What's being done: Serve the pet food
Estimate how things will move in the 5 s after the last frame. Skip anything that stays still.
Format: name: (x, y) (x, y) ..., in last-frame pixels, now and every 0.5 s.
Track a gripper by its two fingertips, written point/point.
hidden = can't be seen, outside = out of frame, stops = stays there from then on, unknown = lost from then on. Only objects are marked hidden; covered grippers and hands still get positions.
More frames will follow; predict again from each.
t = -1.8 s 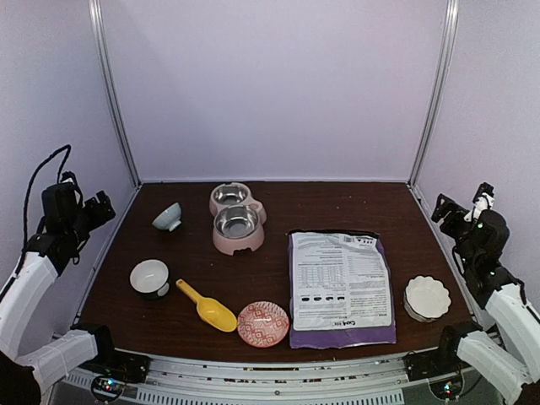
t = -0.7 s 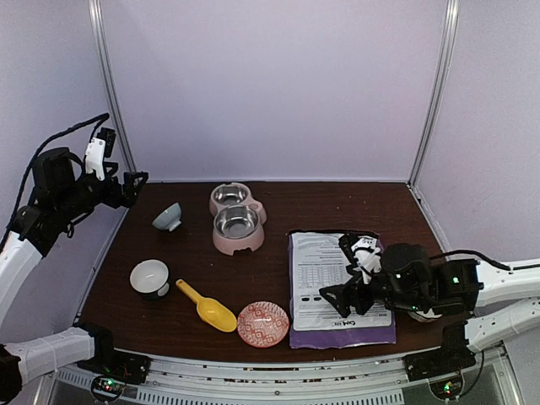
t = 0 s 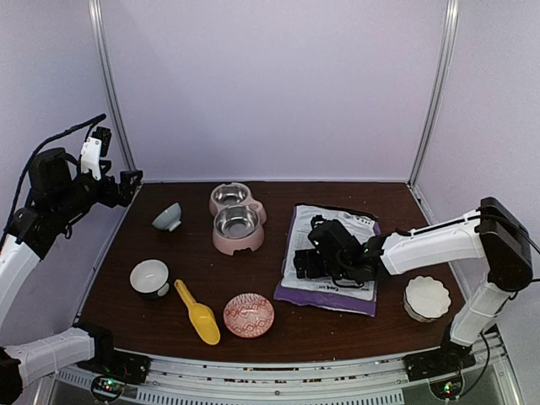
purple puppy food bag: (330, 258) (332, 251) (332, 251) (332, 251) (332, 250) (340, 230) (349, 243) (346, 250) (327, 241) (319, 239) (319, 240)
robot's right gripper: (296, 262)/(326, 259) (305, 251)/(336, 241) (303, 289)/(327, 263) (311, 304)/(326, 279) (320, 288)/(321, 286) (339, 229)/(340, 229) (362, 198)/(363, 197) (347, 195)/(347, 195) (320, 181)/(321, 182) (313, 163)/(331, 169) (331, 150)/(344, 152)

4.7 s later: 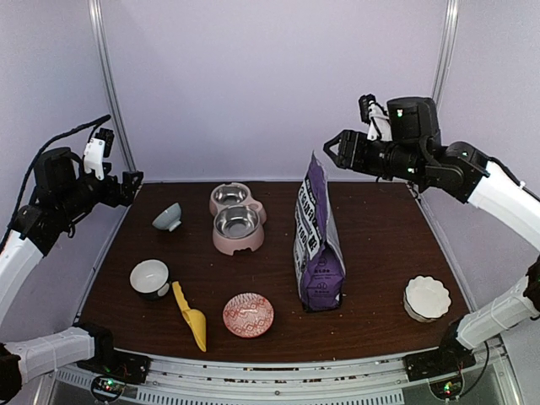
purple puppy food bag: (319, 240) (319, 240) (319, 240) (319, 240) (318, 240) (318, 240) (313, 242) (305, 245) (305, 247) stops
robot's left gripper: (112, 166)/(142, 175) (112, 166)/(142, 175) (112, 166)/(142, 175) (112, 166)/(142, 175) (112, 166)/(142, 175) (112, 166)/(142, 175) (128, 169)/(155, 176) (210, 181)/(230, 185) (248, 193)/(265, 193) (265, 199)/(279, 195) (274, 204)/(285, 200)
robot's right gripper: (326, 147)/(346, 153) (326, 157)/(336, 158) (325, 164)/(331, 164) (324, 169)/(328, 169) (318, 173)/(321, 173) (313, 175)/(318, 175) (292, 179)/(292, 180) (271, 191)/(272, 191) (274, 192)/(275, 192) (279, 193)/(279, 193) (282, 192)/(283, 192)

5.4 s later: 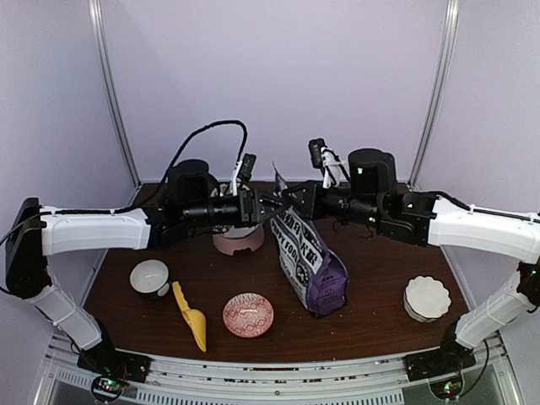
robot's left gripper: (282, 209)/(289, 205) (289, 209)/(290, 208) (292, 215)/(292, 215) (293, 216)/(293, 216) (292, 217)/(292, 217) (291, 217)/(291, 217) (290, 217)/(290, 217) (289, 217)/(289, 217) (276, 226)/(276, 226) (273, 226)/(273, 226) (252, 185)/(252, 185)
robot's right gripper: (283, 194)/(283, 194) (285, 197)/(285, 197) (287, 204)/(288, 204) (293, 203)/(293, 203) (294, 203)/(295, 203) (294, 204)/(295, 203) (295, 203)/(296, 203) (295, 204)/(296, 204) (312, 198)/(313, 197) (313, 197)/(314, 197) (332, 188)/(333, 188)

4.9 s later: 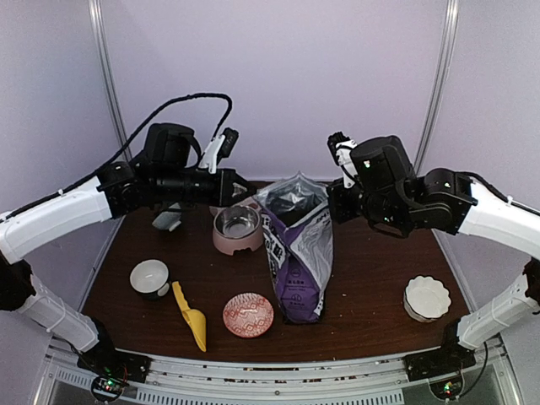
purple puppy food bag: (297, 247) (311, 249) (311, 249) (310, 249) (310, 250) (312, 242) stops
robot's left gripper: (253, 189)/(253, 189) (250, 180)/(257, 181) (273, 179)/(294, 184) (281, 184)/(299, 190) (298, 193)/(301, 194) (290, 185)/(290, 185) (281, 179)/(287, 183) (205, 198)/(229, 207) (172, 296)/(192, 290) (188, 314)/(202, 306) (194, 314)/(205, 307)
robot's right gripper: (330, 189)/(331, 189) (350, 188)/(350, 187) (340, 172)/(363, 170) (332, 183)/(347, 181) (334, 182)/(338, 182) (348, 182)/(349, 182) (348, 181)/(351, 181) (350, 166)/(382, 163) (350, 169)/(389, 168) stops

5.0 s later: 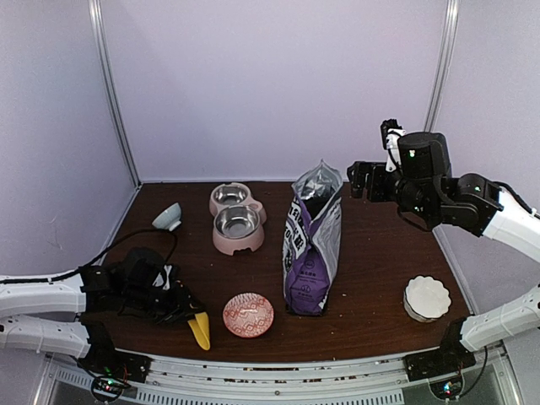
yellow plastic scoop: (194, 317) (195, 317) (196, 316) (205, 314) (208, 313) (208, 313) (208, 313) (207, 315) (203, 296) (199, 270) (210, 220)
robot's left gripper: (195, 314)/(205, 308) (198, 315)/(205, 310) (201, 314)/(204, 312) (202, 306)/(202, 306) (193, 308)/(200, 303) (190, 313)/(202, 308) (195, 323)/(204, 319) (199, 324)/(203, 322) (199, 319)/(200, 319) (192, 279)/(192, 279) (204, 228)/(204, 228)
robot's right gripper: (349, 170)/(388, 171) (349, 171)/(388, 171) (349, 171)/(388, 171) (349, 171)/(388, 171) (351, 170)/(390, 171) (351, 171)/(389, 172) (351, 171)/(389, 172) (350, 172)/(389, 173) (350, 174)/(388, 174) (349, 173)/(386, 173) (317, 175)/(354, 169)

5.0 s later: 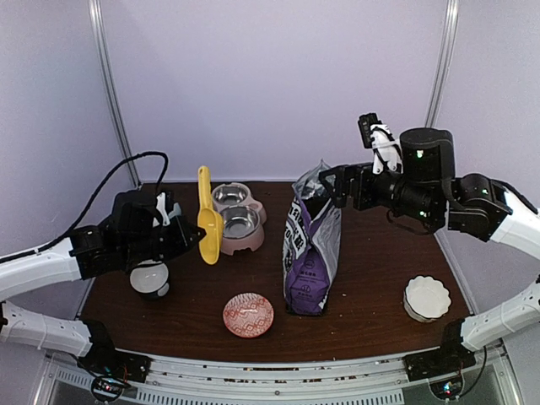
yellow plastic scoop: (209, 222) (221, 185) (226, 159) (223, 157) (229, 156) (250, 152) (267, 159) (260, 210) (253, 213) (246, 216) (243, 217)
robot's left gripper: (202, 231)/(203, 231) (227, 190)/(227, 190) (226, 171)/(226, 170) (223, 167)/(223, 167) (222, 169)/(223, 168) (218, 179)/(227, 158) (200, 188)/(214, 183) (198, 204)/(208, 212) (205, 207)/(205, 213) (206, 213)/(205, 216) (205, 215)/(204, 217)
robot's right gripper: (320, 176)/(357, 170) (259, 191)/(299, 175) (240, 192)/(276, 176) (237, 186)/(257, 180) (243, 180)/(248, 179) (257, 171)/(259, 171) (302, 171)/(304, 170) (299, 215)/(300, 214) (293, 219)/(294, 218) (285, 220)/(286, 219) (283, 220)/(284, 219)

